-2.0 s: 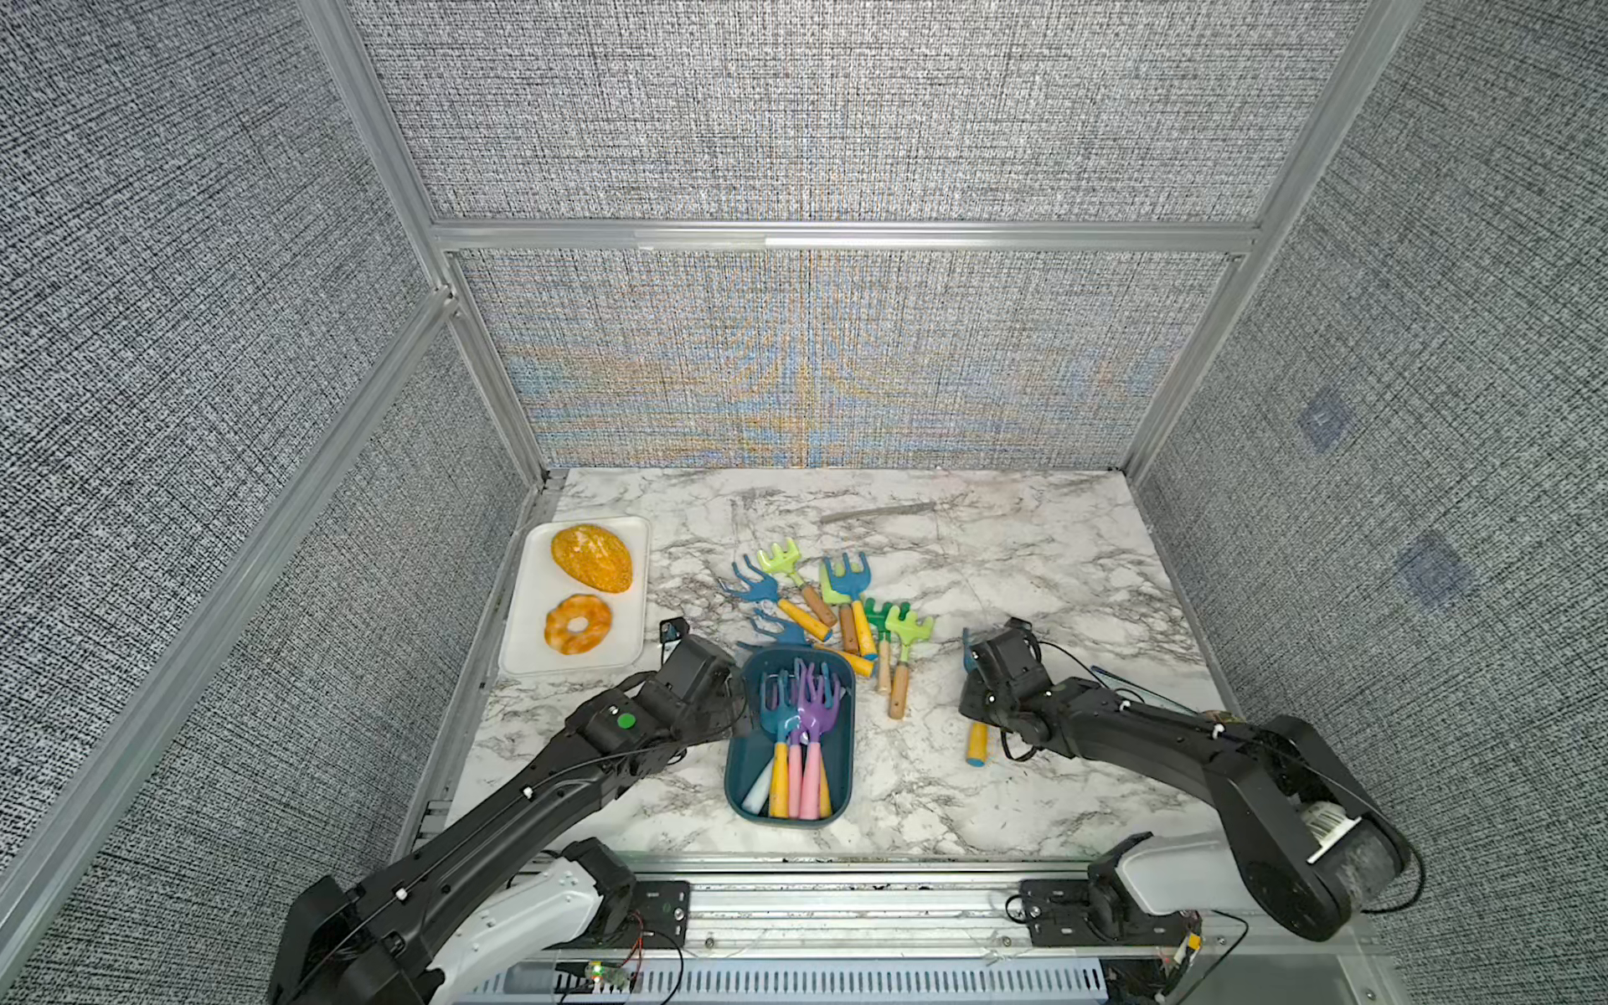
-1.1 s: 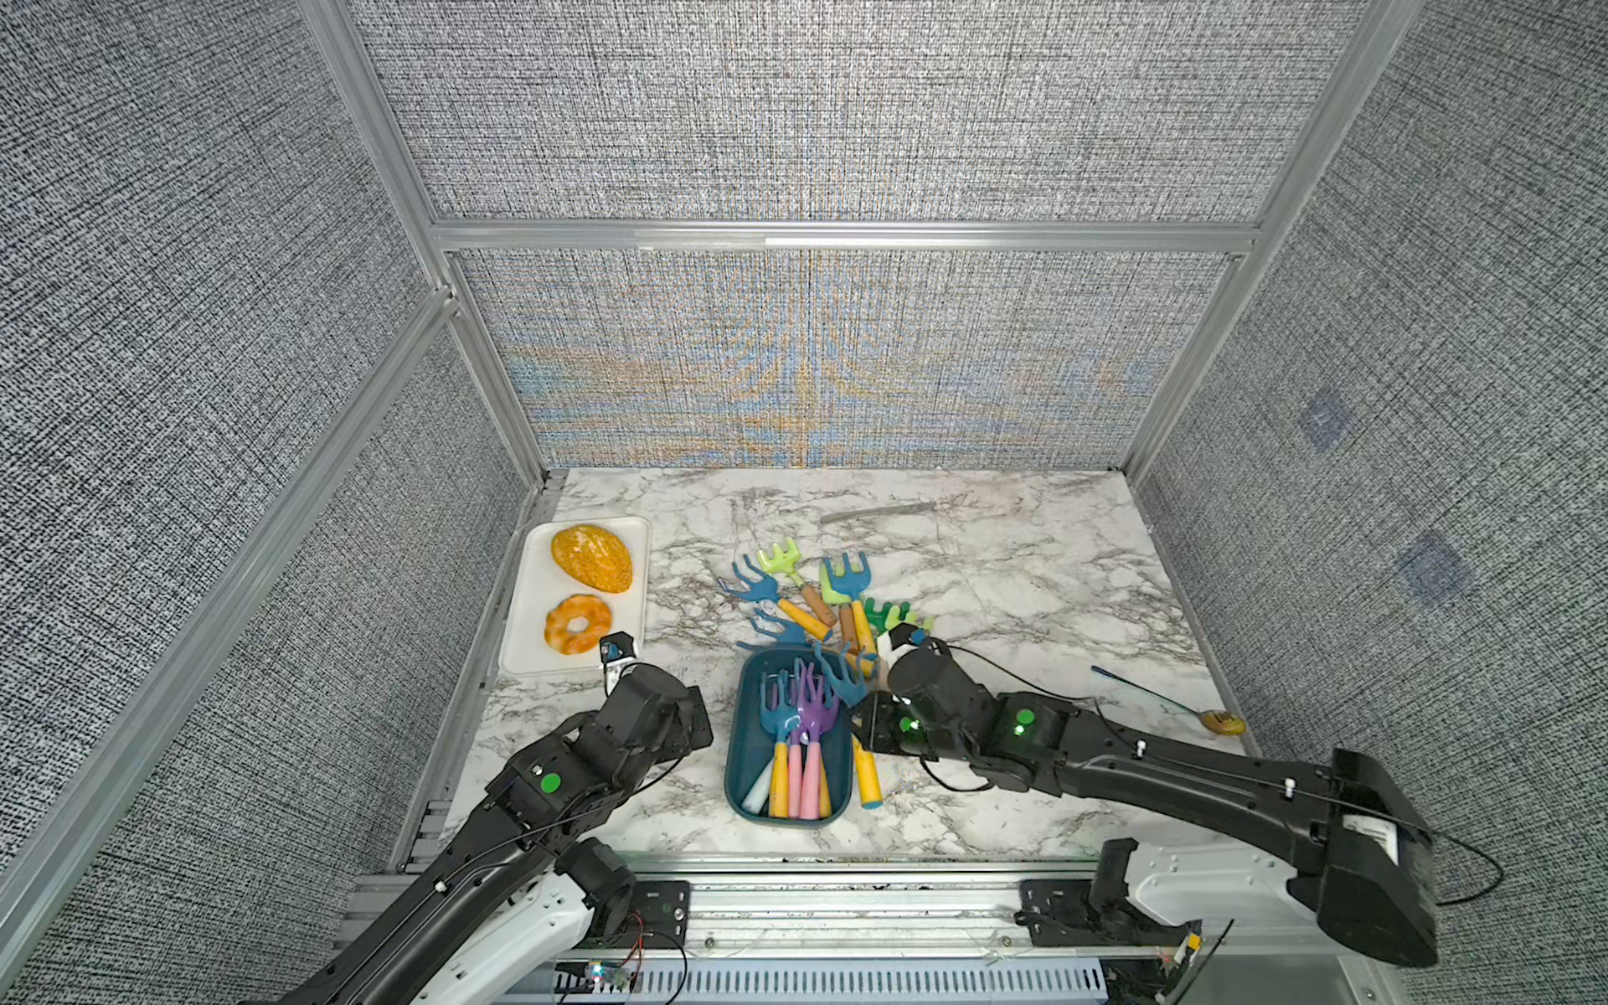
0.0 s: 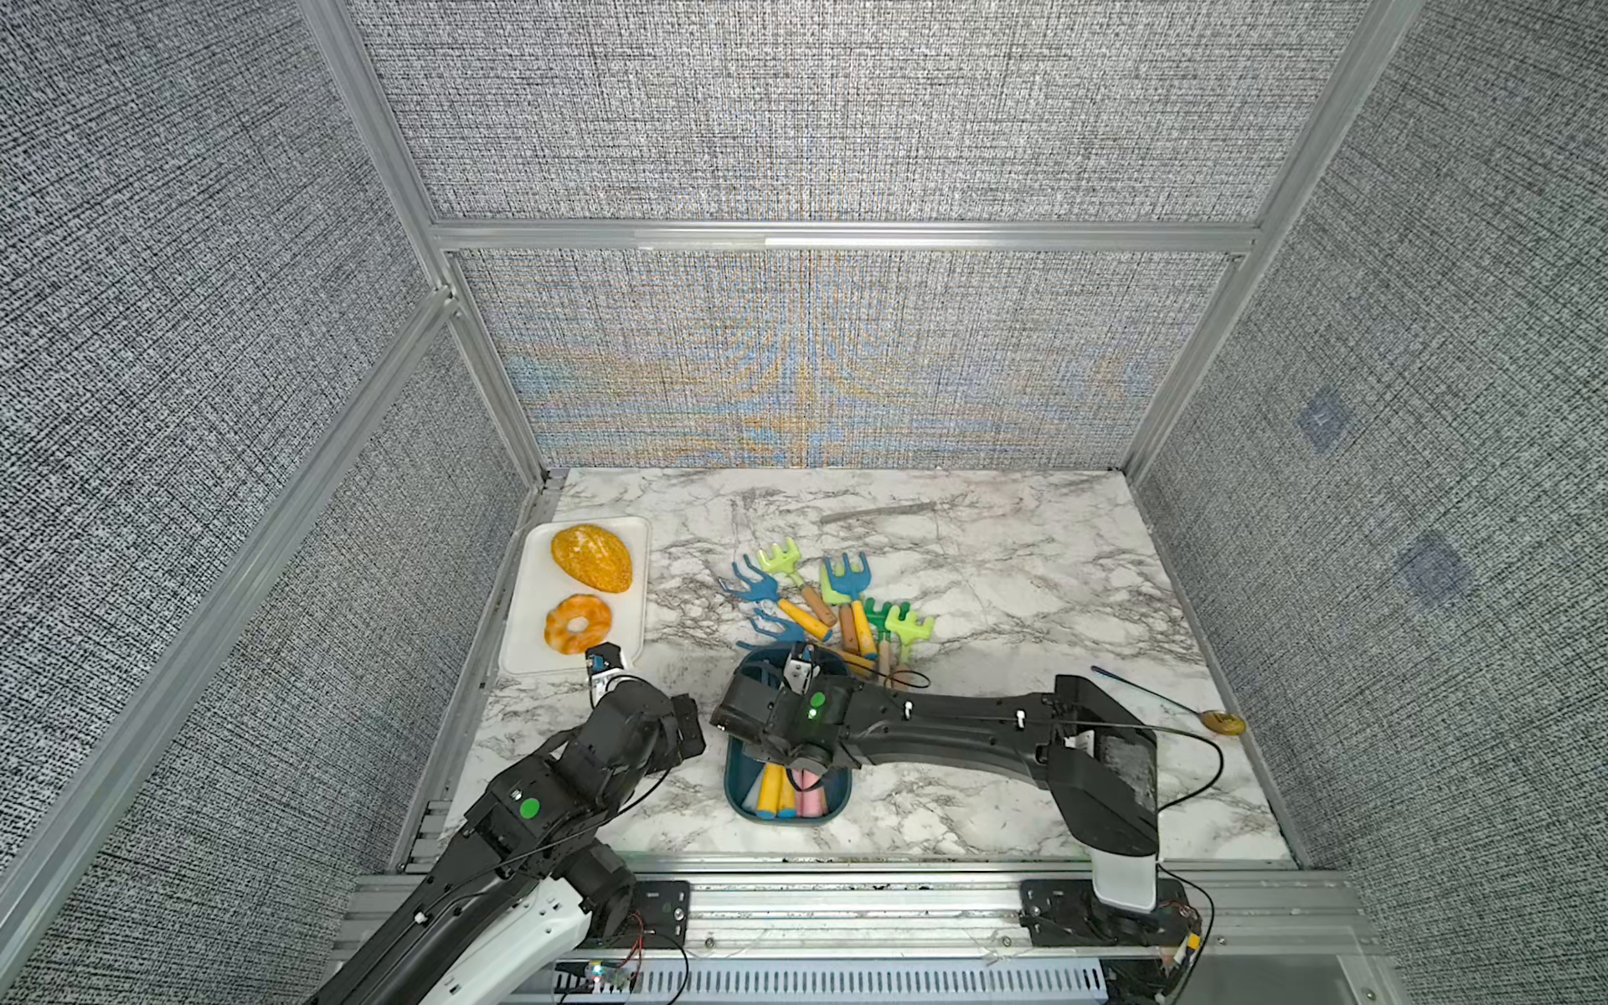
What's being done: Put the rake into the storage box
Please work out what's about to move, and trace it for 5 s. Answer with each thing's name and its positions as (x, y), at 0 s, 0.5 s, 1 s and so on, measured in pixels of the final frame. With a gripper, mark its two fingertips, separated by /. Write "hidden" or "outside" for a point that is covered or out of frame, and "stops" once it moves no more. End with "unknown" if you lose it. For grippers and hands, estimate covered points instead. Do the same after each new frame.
lime rake with pale wooden handle: (904, 661) (904, 661) (904, 661) (904, 661) (904, 661) (904, 661) (904, 661) (903, 661) (921, 665) (937, 683) (937, 683)
robot's left gripper: (624, 726)/(693, 705) (628, 731)/(697, 712) (633, 740)/(699, 718) (644, 749)/(709, 728) (667, 753)/(730, 735) (675, 734)/(739, 717) stops
robot's right gripper: (770, 733)/(782, 735) (771, 719)/(783, 721) (759, 712)/(781, 715) (747, 688)/(793, 692) (794, 664)/(849, 660) (876, 626)/(929, 629) (902, 637)/(936, 642) (894, 664)/(920, 666) (914, 666)/(925, 666) (925, 654)/(928, 654) (921, 683)/(963, 681)

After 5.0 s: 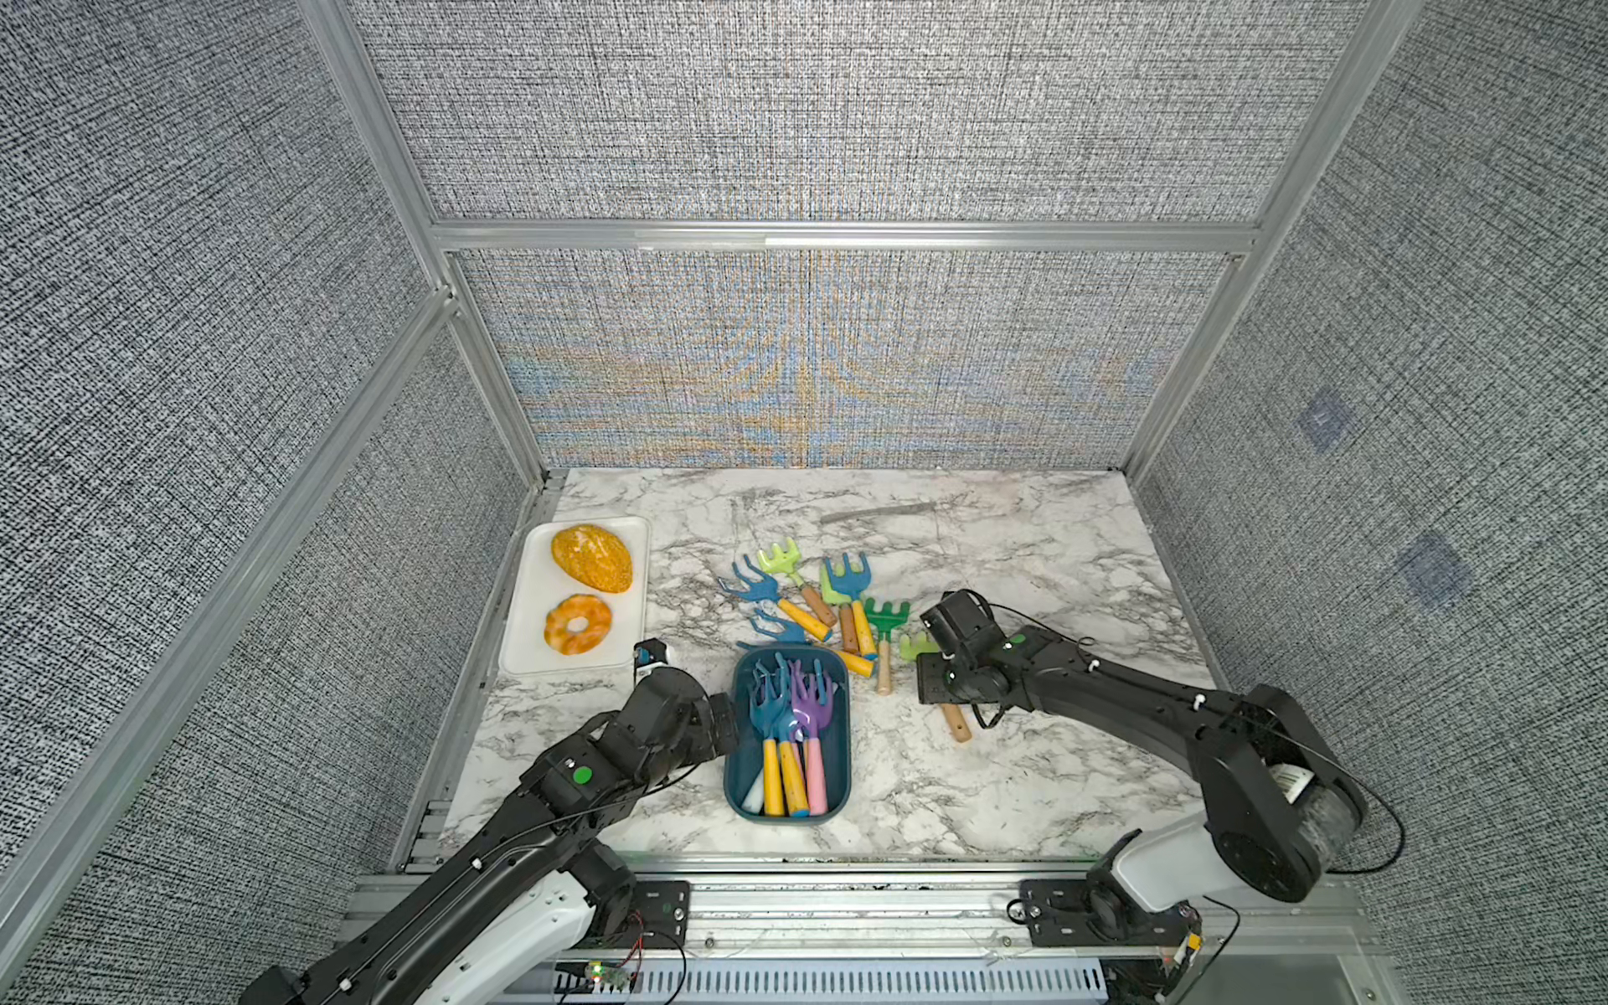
lime rake with pale wooden handle: (937, 683) (937, 683) (937, 686) (904, 673) (838, 706) (820, 732) stops
robot's left gripper: (669, 726)/(734, 710) (670, 727)/(734, 712) (671, 729)/(735, 713) (669, 725)/(733, 709) (665, 728)/(730, 711) (666, 731)/(729, 715) (691, 732)/(754, 718) (723, 729)/(783, 717) (715, 723)/(775, 709) (709, 730)/(770, 716) (690, 729)/(751, 714)
robot's right gripper: (921, 681)/(962, 680) (915, 705)/(971, 696) (936, 709)/(947, 707) (899, 692)/(913, 688) (831, 737)/(844, 735) (806, 754)/(833, 752) (830, 697)/(878, 696) (897, 654)/(941, 657) (871, 651)/(907, 648) (891, 659)/(909, 657) (899, 669)/(909, 668)

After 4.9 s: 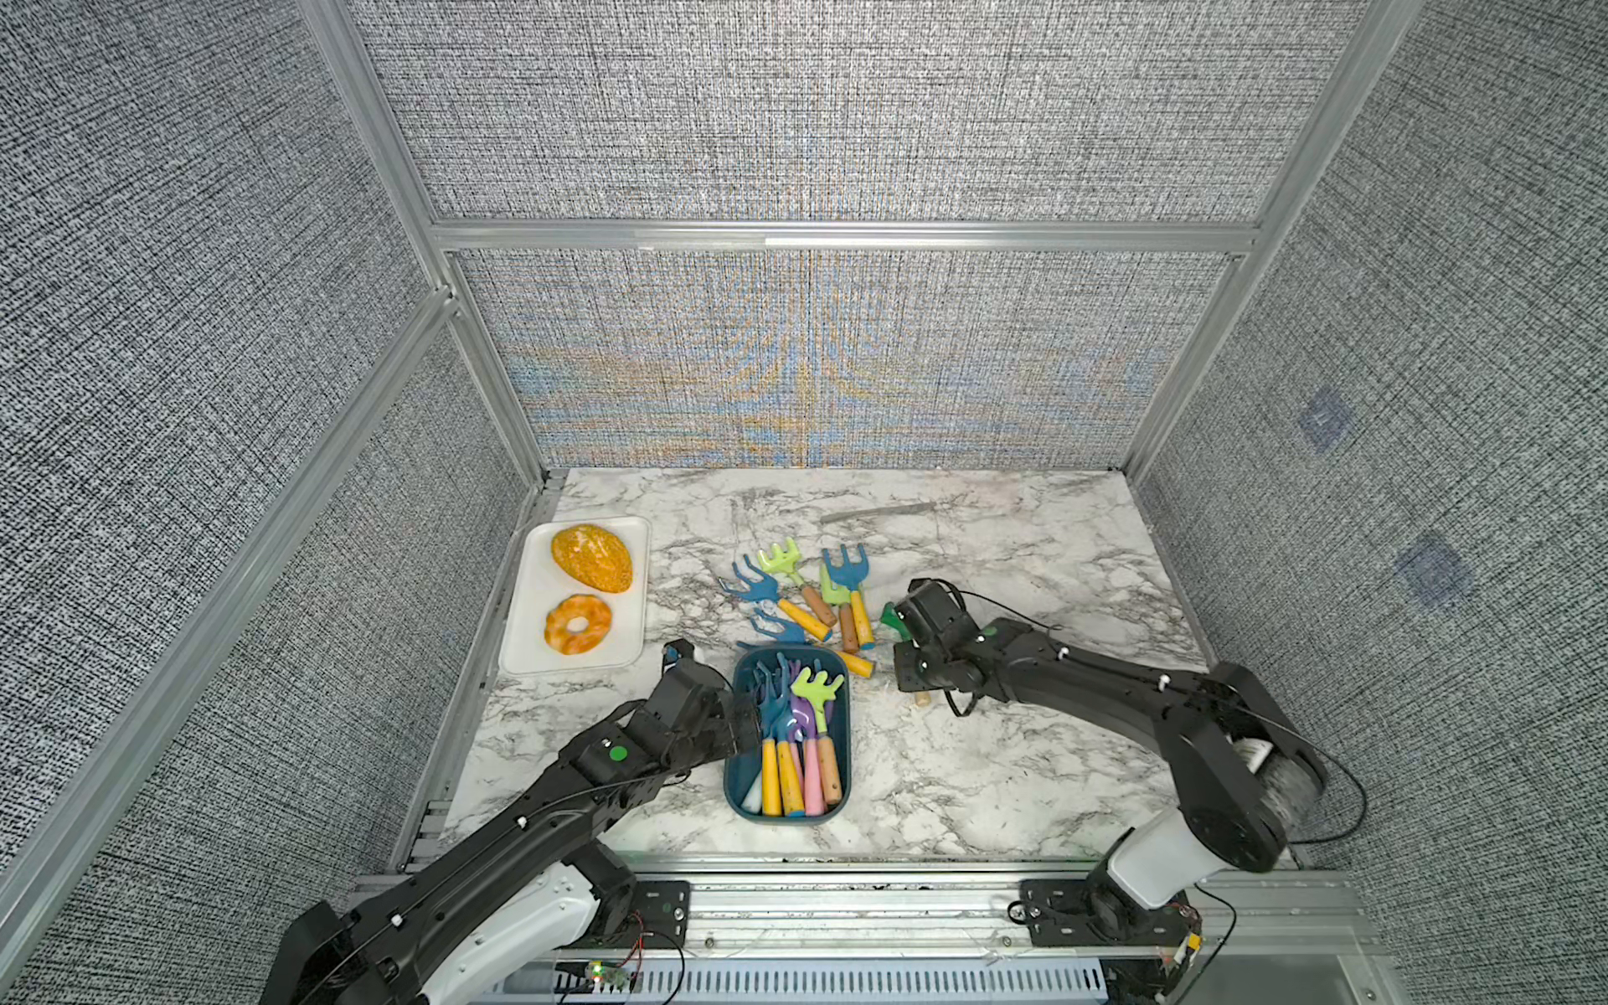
dark green rake with wooden handle: (907, 653) (844, 708) (805, 747) (801, 760) (801, 770) (801, 765) (793, 752) stops
robot's right gripper: (905, 666)/(915, 665) (838, 724)/(848, 721) (796, 762)/(807, 758) (778, 751)/(811, 744) (789, 777)/(814, 769) (793, 767)/(803, 763) (789, 740)/(800, 738) (772, 734)/(794, 730) (781, 726)/(806, 721) (781, 763)/(804, 754) (777, 750)/(802, 736)

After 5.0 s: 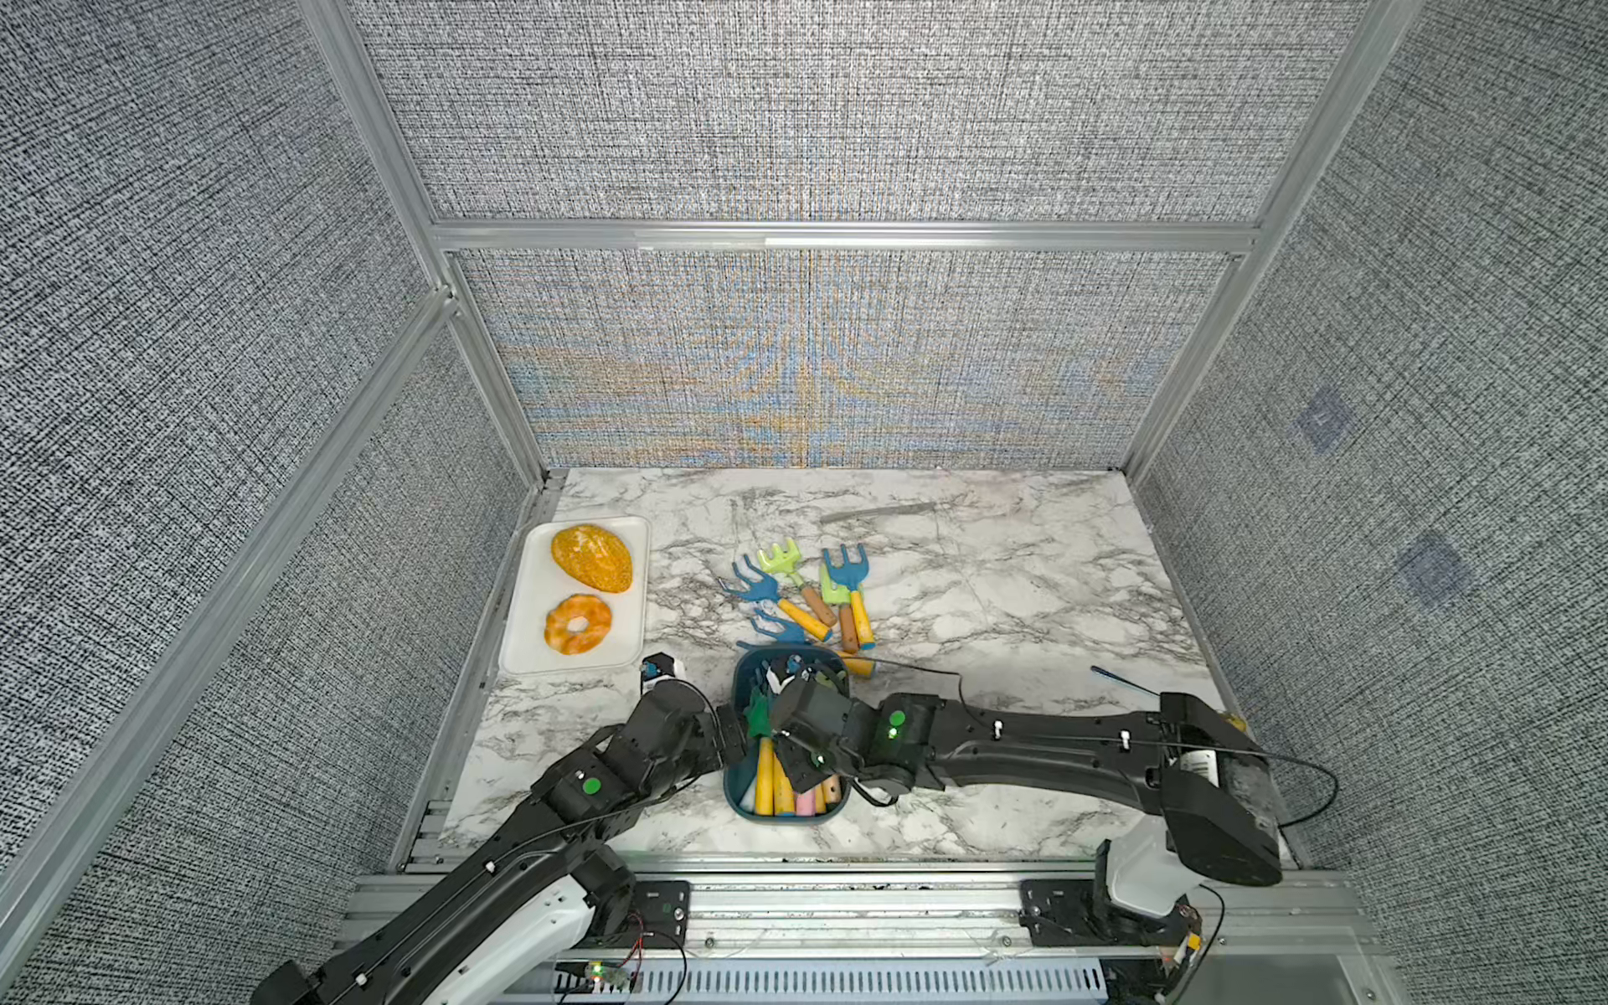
robot's left gripper: (684, 738)/(745, 721) (680, 740)/(740, 723) (677, 734)/(737, 716) (669, 732)/(730, 714) (671, 738)/(732, 720) (682, 741)/(742, 724) (681, 740)/(742, 723) (679, 737)/(740, 720) (680, 736)/(740, 719) (682, 740)/(743, 724) (702, 708)/(764, 695)
robot's right gripper: (777, 750)/(802, 736) (783, 753)/(793, 746) (784, 734)/(794, 730) (772, 735)/(782, 735) (770, 746)/(799, 749) (768, 735)/(794, 734) (767, 767)/(776, 764) (808, 760)/(819, 758) (803, 741)/(815, 741) (806, 727)/(833, 726) (862, 655)/(900, 655)

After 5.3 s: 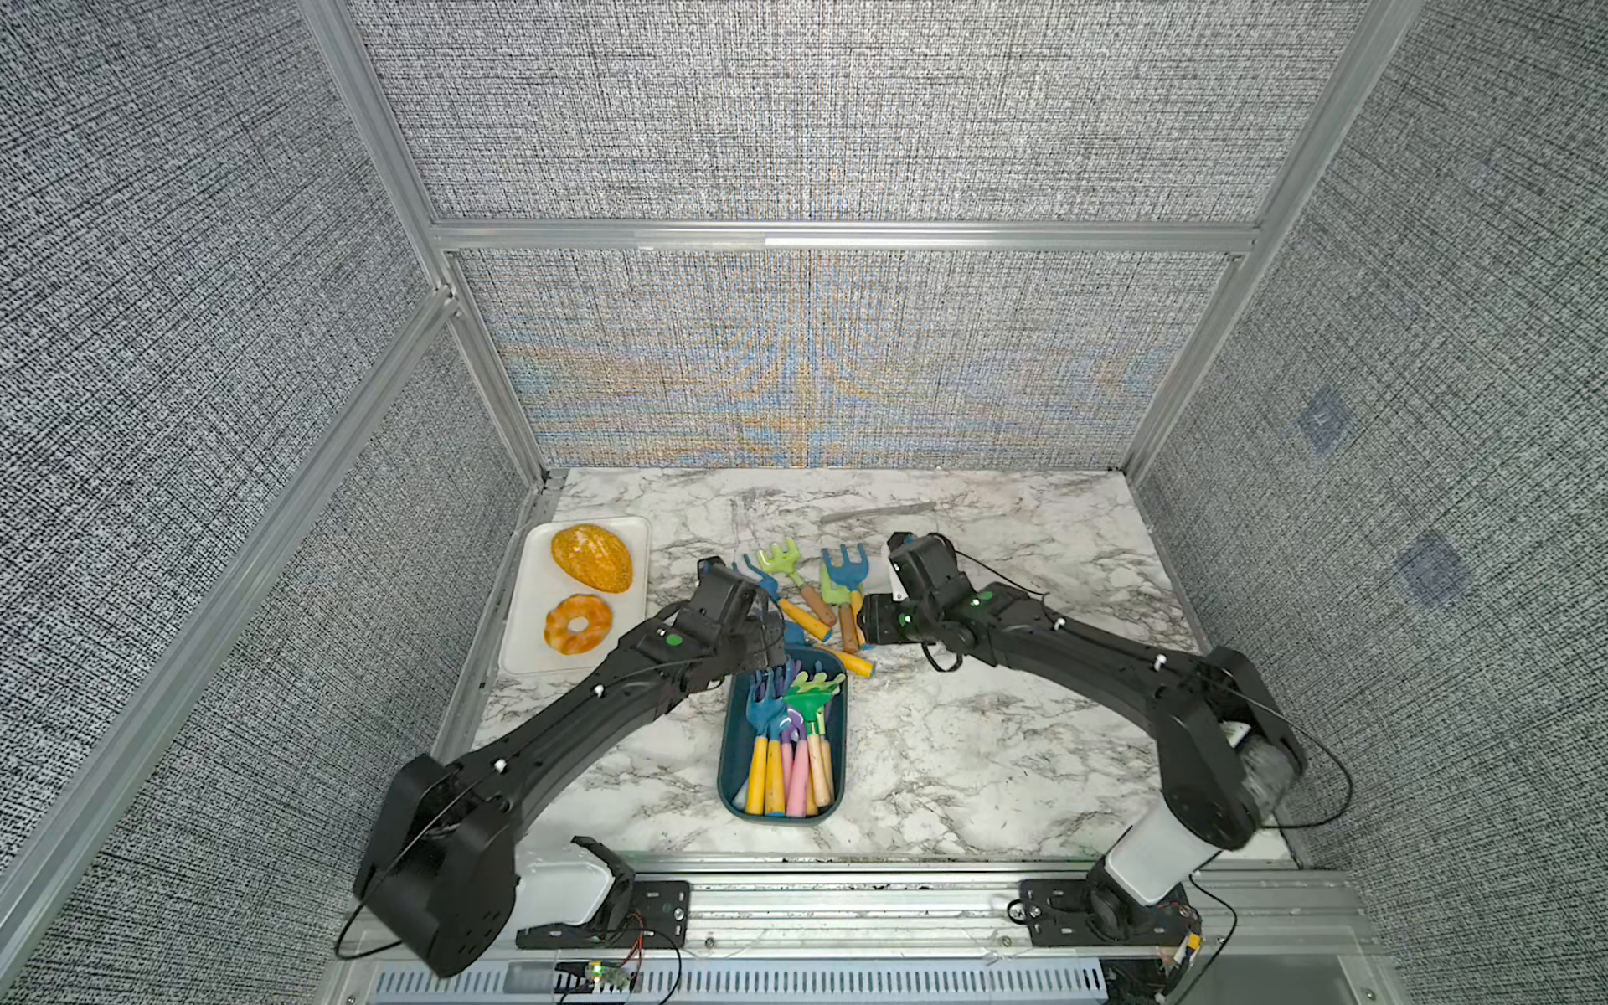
blue fork with yellow handle: (852, 590) (859, 592) (881, 587) (900, 576) (915, 584) (930, 602) (941, 611) (948, 618) (954, 623) (957, 632) (953, 638)
blue fork with yellow handle: (779, 598) (779, 598) (780, 596) (791, 581) (799, 567) (800, 565) (796, 565) (789, 581) (784, 612) (759, 679) (749, 723)
lime rake with brown handle: (796, 580) (798, 580) (802, 579) (813, 566) (823, 553) stops
robot's left gripper: (716, 649)/(778, 636) (739, 612)/(784, 601) (747, 631)/(789, 619) (765, 596)/(790, 589) (781, 567)/(813, 559) (786, 577)/(821, 566) (789, 574)/(807, 568) (781, 567)/(791, 565) (784, 558)/(795, 557) (745, 682)/(757, 682) (743, 729)/(754, 728)
robot's right gripper: (858, 619)/(893, 617) (855, 611)/(875, 608) (880, 606)/(888, 605) (901, 588)/(915, 587) (909, 619)/(922, 618) (926, 633)/(939, 632) (933, 636)/(946, 636) (941, 646)/(953, 645) (947, 648)/(959, 648) (950, 664)/(962, 664) (942, 668)/(955, 669)

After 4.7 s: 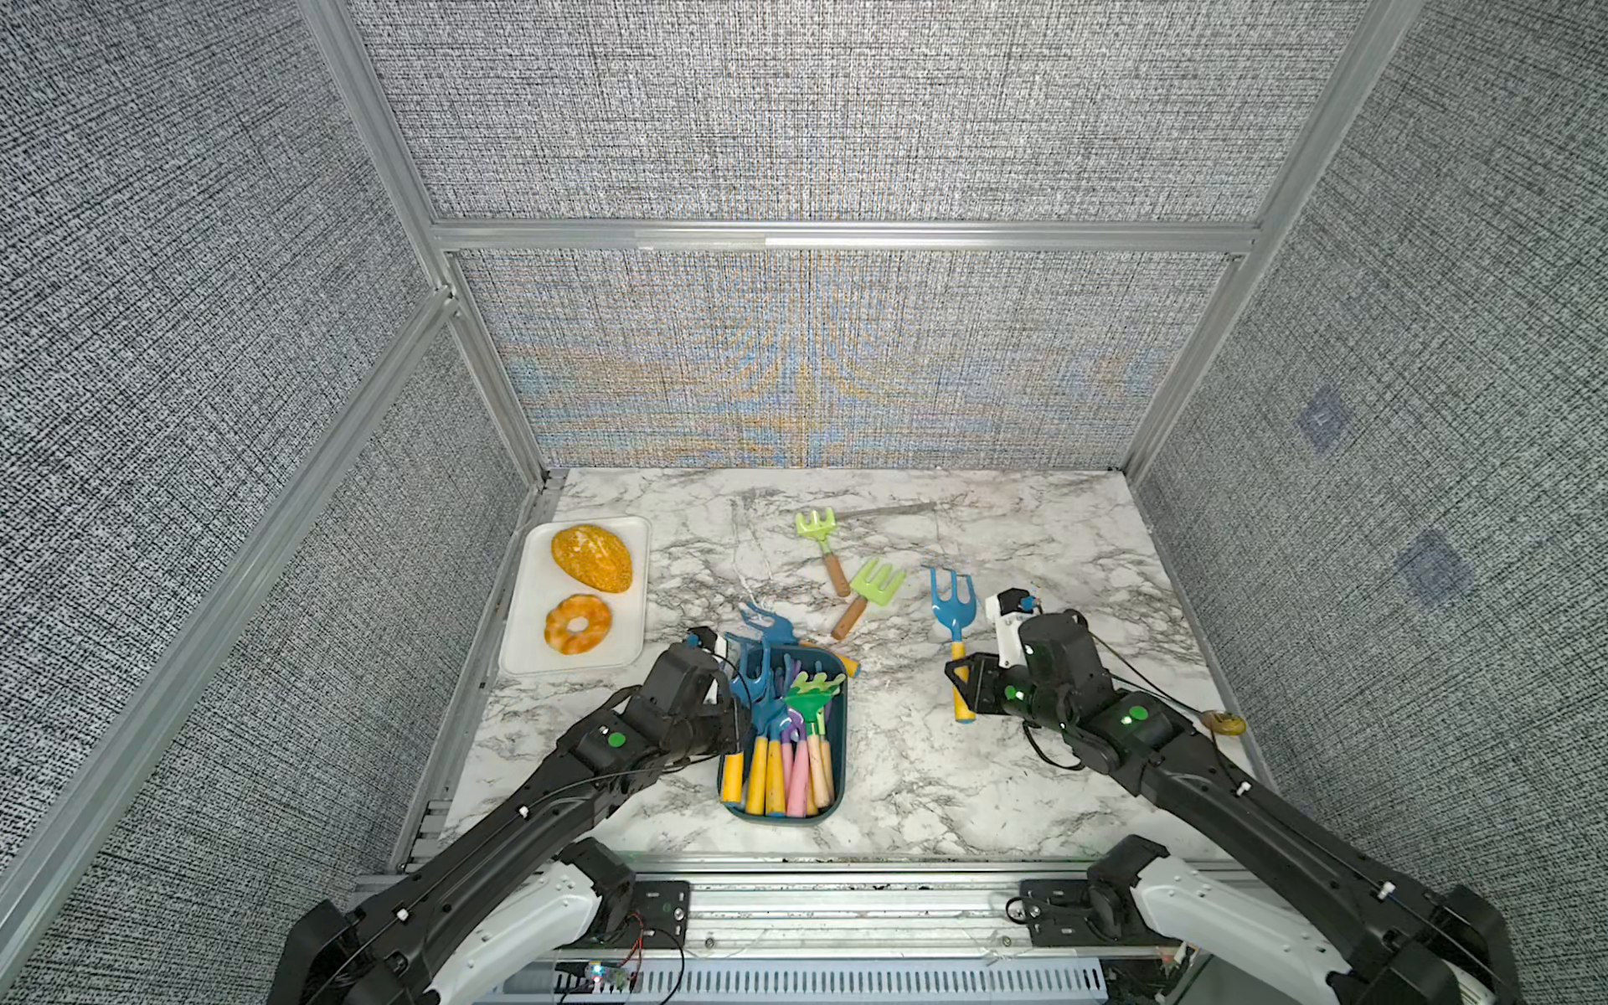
blue fork with yellow handle: (957, 638) (950, 638) (945, 638) (927, 648) (852, 703) (795, 718) (769, 721) stops
robot's left gripper: (738, 716)/(749, 715) (750, 728)/(761, 727) (756, 725)/(766, 724) (748, 720)/(770, 719) (693, 706)/(748, 696) (652, 697)/(714, 678) (642, 694)/(706, 674) (648, 698)/(711, 679) (669, 695)/(732, 680) (702, 629)/(764, 614) (710, 632)/(769, 616)
robot's right gripper: (947, 667)/(959, 668) (940, 668)/(952, 669) (935, 668)/(948, 669) (919, 679)/(931, 679) (853, 734)/(865, 731) (780, 753)/(795, 752) (761, 750)/(776, 750) (762, 747)/(786, 747) (763, 708)/(811, 708) (854, 610)/(914, 617) (827, 552)/(862, 549)

